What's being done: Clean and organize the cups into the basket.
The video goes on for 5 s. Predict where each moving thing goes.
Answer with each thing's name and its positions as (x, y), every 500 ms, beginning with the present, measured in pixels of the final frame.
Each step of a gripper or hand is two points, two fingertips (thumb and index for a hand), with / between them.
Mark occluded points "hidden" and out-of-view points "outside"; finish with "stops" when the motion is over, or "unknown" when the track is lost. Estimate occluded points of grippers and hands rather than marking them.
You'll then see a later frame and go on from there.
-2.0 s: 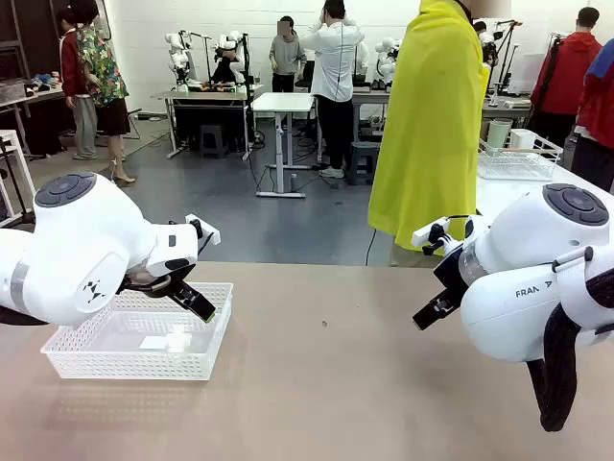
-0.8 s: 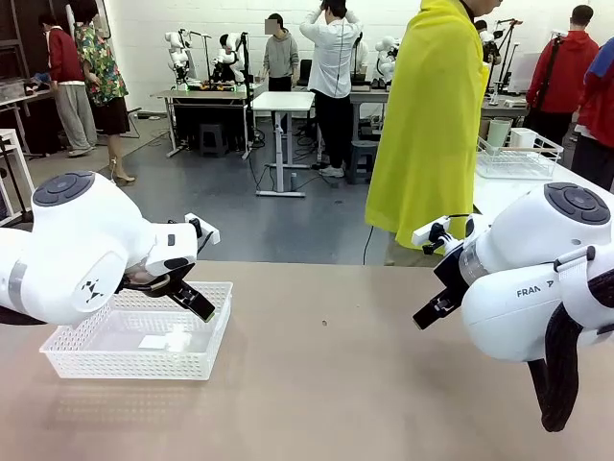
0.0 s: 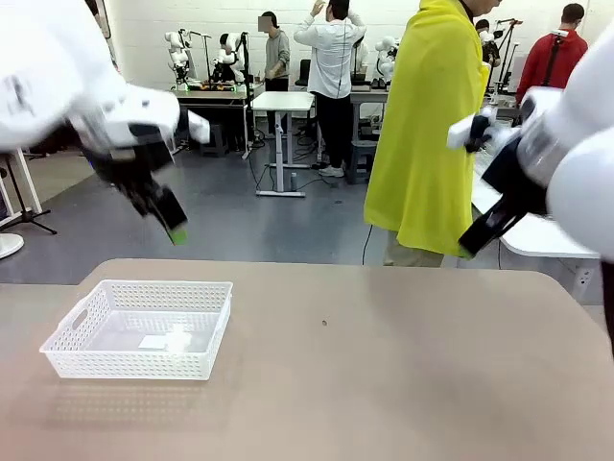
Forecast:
light green cup: hidden (497, 137) hidden (503, 131) (511, 117) hidden hidden hidden hidden hidden hidden
blue cloth: hidden (561, 208) (561, 208) (560, 204) (549, 178) (510, 125) (511, 120) (514, 123) (515, 128) (512, 144) (510, 151)
left gripper: (180, 242)/(146, 215) (169, 192)/(132, 169) (146, 193)/(114, 188) (69, 173)/(55, 208) outside outside outside outside outside outside outside
right gripper: (464, 255)/(460, 244) (478, 217)/(473, 202) (498, 222)/(502, 211) (578, 221)/(588, 246) outside outside outside outside outside outside outside
hand on the left: outside (493, 158)/(496, 166) (559, 203)/(566, 213) (560, 193)/(565, 204) (552, 143)/(553, 155) (513, 94)/(524, 97) (515, 92)/(533, 92) (518, 94)/(538, 97) (525, 88)/(535, 92) (517, 97)/(523, 103) (509, 102)/(520, 108)
hand on the right: outside outside (507, 118)/(515, 124) outside (505, 99)/(516, 102) outside outside outside outside outside outside

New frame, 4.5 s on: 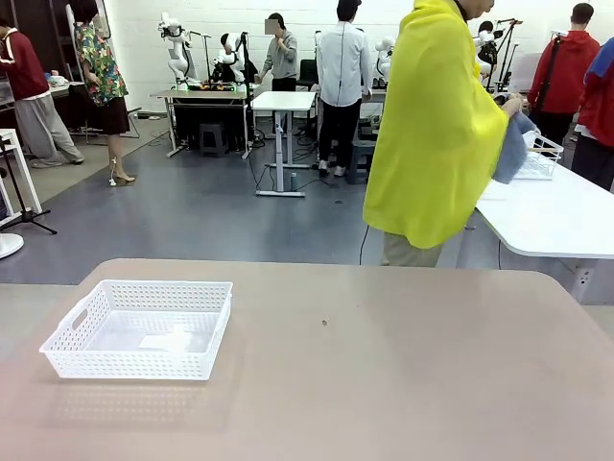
light green cup: hidden hidden hidden (494, 120) (563, 158) (460, 295) (454, 308) (448, 320) (445, 326) stops
blue cloth: (512, 144) (510, 151) (507, 158) (500, 157) (509, 158) (509, 163) (509, 158) (509, 154) (499, 153) (484, 155) (480, 152)
left gripper: outside outside outside outside outside outside outside outside outside (11, 228)/(0, 230) (26, 241)/(0, 242)
right gripper: outside outside outside outside outside outside outside outside outside (605, 306)/(602, 281) (594, 311)/(589, 288)
hand on the left: (517, 97)/(523, 103) (509, 102)/(520, 108) (501, 107)/(518, 113) (488, 109)/(510, 119) (554, 150)/(578, 164) (442, 263)/(436, 295) (480, 238)/(482, 261) (517, 213)/(527, 227) (520, 180)/(530, 190) (498, 143)/(506, 153) (490, 123)/(499, 133)
hand on the right: outside outside outside (485, 107)/(495, 110) (508, 104)/(519, 116) (522, 110)/(529, 123) (517, 112)/(525, 121) (512, 114)/(521, 119) (502, 113)/(511, 117) (488, 110)/(497, 115) (483, 109)/(491, 113)

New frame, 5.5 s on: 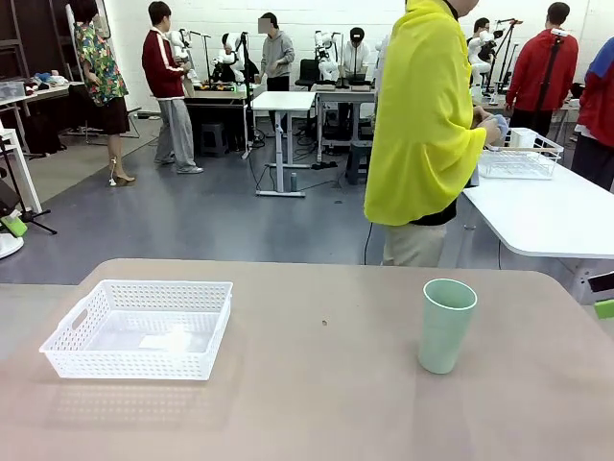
blue cloth: (484, 146) (487, 144) (486, 150) (490, 155) (491, 156) (492, 152) (504, 144) (506, 135) stops
left gripper: (22, 235)/(0, 237) (39, 265)/(0, 263) (49, 273)/(0, 271) (51, 275)/(2, 273) (56, 278)/(8, 276) (62, 288)/(17, 285) (67, 297)/(23, 294) (72, 307)/(29, 304) (76, 317)/(34, 313) (79, 328)/(37, 323) (81, 336)/(41, 331)
right gripper: (596, 310)/(588, 285) (543, 343)/(523, 303) (522, 356)/(497, 320) (513, 351)/(491, 318) (497, 346)/(480, 318) (486, 348)/(467, 320) (479, 350)/(460, 321) (470, 348)/(453, 320) (454, 351)/(442, 322) (439, 355)/(432, 325) (433, 356)/(426, 326)
hand on the left: (496, 121)/(501, 132) (500, 123)/(505, 133) (504, 118)/(508, 126) (508, 119)/(511, 127) (508, 121)/(512, 129) (509, 117)/(514, 127) (508, 101)/(524, 111) (505, 101)/(525, 103) (504, 109)/(527, 113) (501, 108)/(525, 117) (501, 108)/(524, 118)
hand on the right: (485, 111)/(493, 116) (490, 111)/(501, 117) (494, 110)/(505, 108) outside outside (508, 85)/(498, 79) outside outside outside outside outside

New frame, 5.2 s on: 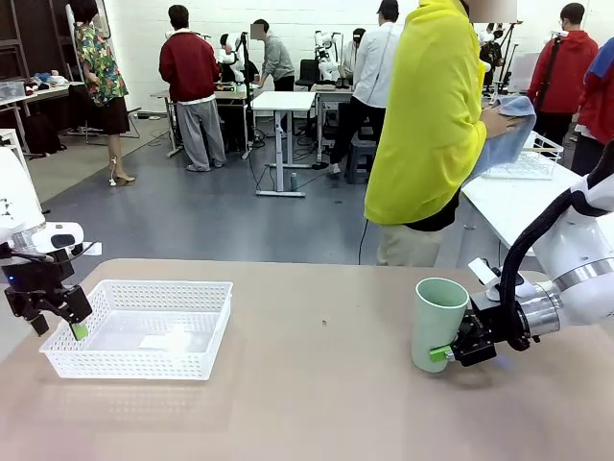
white perforated basket: (140, 329) (140, 329) (140, 331) (138, 336) (163, 335) (194, 333) (225, 331) (257, 333) (290, 336) (296, 339) (296, 339)
light green cup: (437, 325) (436, 323) (436, 323) (436, 323) (447, 292) (462, 254) (477, 216) (478, 193) (476, 175) (479, 175) (467, 182)
left gripper: (82, 339)/(42, 334) (74, 342)/(51, 335) (69, 344)/(56, 336) (67, 343)/(58, 337) (91, 342)/(83, 336) (121, 340)/(114, 335) (152, 338)/(144, 334) (184, 341)/(176, 335) (216, 346)/(207, 337) (222, 348)/(213, 338) (222, 348)/(213, 338)
right gripper: (430, 356)/(424, 327) (429, 355)/(426, 330) (428, 354)/(428, 332) (428, 354)/(428, 332) (437, 325)/(438, 304) (449, 289)/(450, 268) (461, 253)/(462, 233) (462, 230)/(463, 211) (460, 211)/(461, 192) (463, 211)/(464, 192) (456, 220)/(457, 200)

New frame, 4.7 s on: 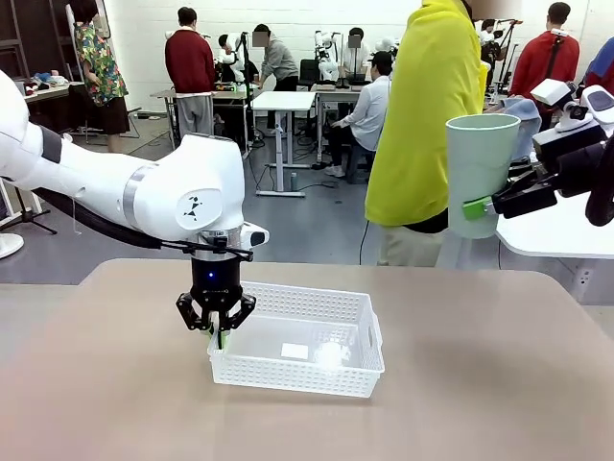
light green cup: (479, 175) (460, 186) (392, 225) (349, 266) (332, 292) (332, 292) (326, 299) (319, 317) (323, 331) (321, 343) (323, 350)
blue cloth: (511, 138) (510, 138) (508, 148) (502, 144) (506, 154) (495, 149) (502, 156) hidden hidden hidden hidden
right gripper: (463, 211)/(464, 192) (451, 226)/(452, 206) (400, 261)/(398, 239) (366, 297)/(364, 272) (351, 321)/(349, 293) (351, 321)/(349, 293) (345, 327)/(343, 300) (337, 346)/(336, 318) (342, 361)/(341, 332) (342, 371)/(340, 342) (345, 364)/(341, 334)

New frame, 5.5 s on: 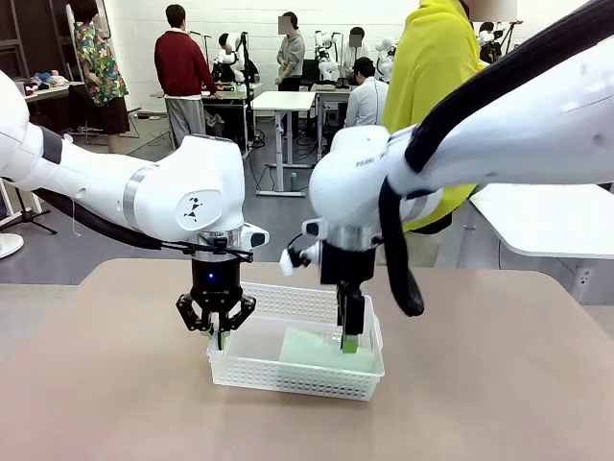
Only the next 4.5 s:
brown cup: hidden hidden hidden (503, 118) (500, 118) (503, 122) (524, 155) (514, 248) (491, 316) (485, 328)
blue cloth: hidden hidden (512, 147) (511, 144) (504, 147) (503, 152) (505, 154) (505, 160) stops
right gripper: (349, 352)/(343, 322) (425, 311)/(415, 279) (456, 321)/(439, 288) (481, 319)/(453, 285) (551, 303)/(514, 267) outside outside outside outside outside
hand on the left: outside outside (513, 106)/(529, 111) (505, 106)/(526, 111) (495, 103)/(522, 111) (498, 104)/(525, 113) (516, 138)/(542, 148) (506, 221)/(512, 246) (485, 278)/(473, 313) (510, 268)/(498, 298)
hand on the right: outside outside outside outside (493, 98)/(504, 107) (498, 97)/(509, 107) (506, 103)/(520, 114) (516, 112)/(527, 123) (523, 114)/(532, 127) (524, 113)/(533, 126)

